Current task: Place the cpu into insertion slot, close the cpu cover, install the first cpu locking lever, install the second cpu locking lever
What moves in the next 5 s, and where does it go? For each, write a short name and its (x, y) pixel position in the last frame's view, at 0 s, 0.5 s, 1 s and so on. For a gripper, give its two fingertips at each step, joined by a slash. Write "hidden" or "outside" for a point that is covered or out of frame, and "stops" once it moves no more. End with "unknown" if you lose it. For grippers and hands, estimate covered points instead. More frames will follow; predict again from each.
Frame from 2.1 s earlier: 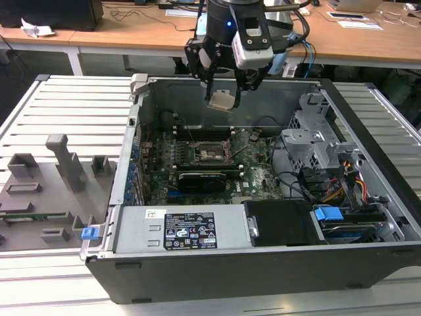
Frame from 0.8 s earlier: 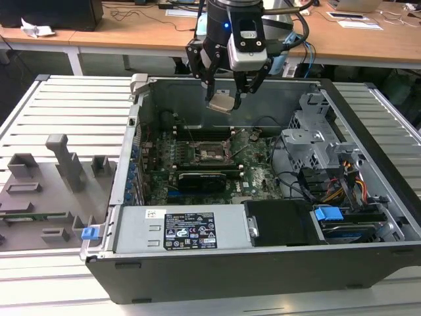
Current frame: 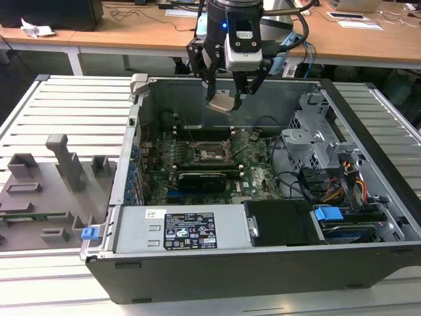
gripper: (235, 109)/(213, 102) (235, 110)/(213, 102) (235, 110)/(213, 102) (235, 111)/(214, 102) (235, 111)/(214, 102) (235, 113)/(216, 103) (235, 114)/(217, 103) (234, 115)/(217, 103) stops

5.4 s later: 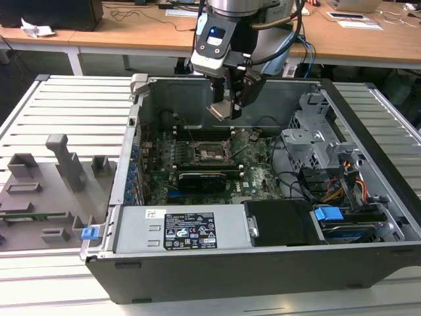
square silver CPU: (222, 109) (222, 110) (222, 111) (222, 112) (222, 113) (222, 114) (222, 116) (221, 118) (221, 119) stops
gripper: (233, 119)/(219, 106) (233, 120)/(219, 107) (233, 121)/(219, 108) (232, 122)/(220, 109) (232, 123)/(220, 109) (232, 125)/(220, 111) (231, 127)/(221, 113) (230, 129)/(222, 115) (230, 130)/(222, 116) stops

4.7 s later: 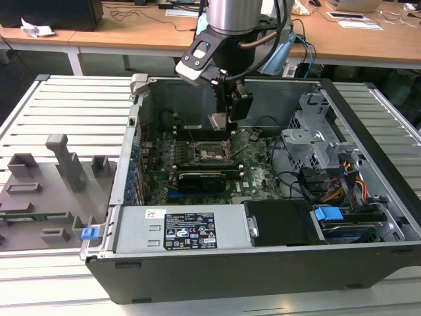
square silver CPU: (221, 121) (221, 123) (220, 125) (220, 127) (219, 129) (219, 131) (219, 132) (219, 133) (218, 134) stops
gripper: (230, 132)/(222, 117) (229, 133)/(222, 118) (229, 135)/(222, 120) (229, 137)/(222, 122) (228, 138)/(222, 124) (228, 141)/(221, 126) (228, 142)/(221, 127) (228, 144)/(221, 129) stops

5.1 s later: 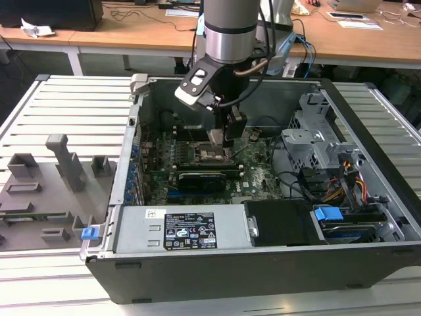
square silver CPU: (218, 137) (218, 138) (218, 139) (217, 141) (217, 142) (217, 143) stops
gripper: (227, 147)/(220, 132) (227, 148)/(220, 133) (226, 149)/(220, 135) (226, 151)/(220, 136) (226, 152)/(220, 137) (225, 153)/(219, 138) (224, 154)/(219, 139) stops

